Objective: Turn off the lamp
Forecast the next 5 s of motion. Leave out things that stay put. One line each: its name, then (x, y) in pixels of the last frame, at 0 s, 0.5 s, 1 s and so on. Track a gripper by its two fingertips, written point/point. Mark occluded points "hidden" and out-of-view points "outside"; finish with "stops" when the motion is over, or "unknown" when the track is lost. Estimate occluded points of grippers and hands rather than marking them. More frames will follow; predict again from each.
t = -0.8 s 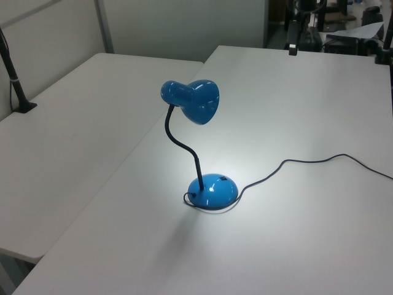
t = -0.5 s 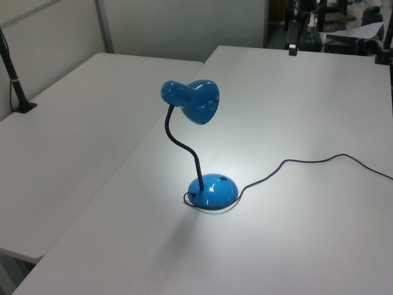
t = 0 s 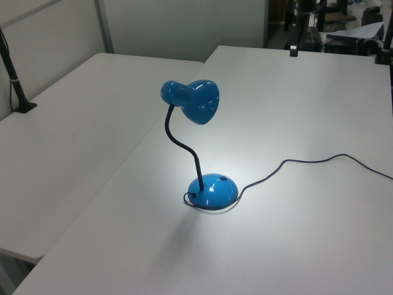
gripper: (299, 47)/(293, 57) (295, 56)/(295, 56) (283, 74)/(283, 75) (252, 108)/(252, 108) (240, 139)/(240, 140) (231, 166)/(231, 166) (229, 175)/(229, 175) (229, 178)/(229, 179) (227, 174)/(227, 174) (228, 177)/(228, 178) (229, 177)/(229, 177)

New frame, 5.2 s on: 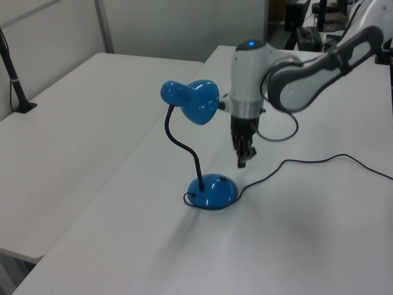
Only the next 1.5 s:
gripper: (238, 171)/(238, 171) (264, 116)/(264, 116) (285, 75)/(283, 79) (291, 55)/(284, 68)

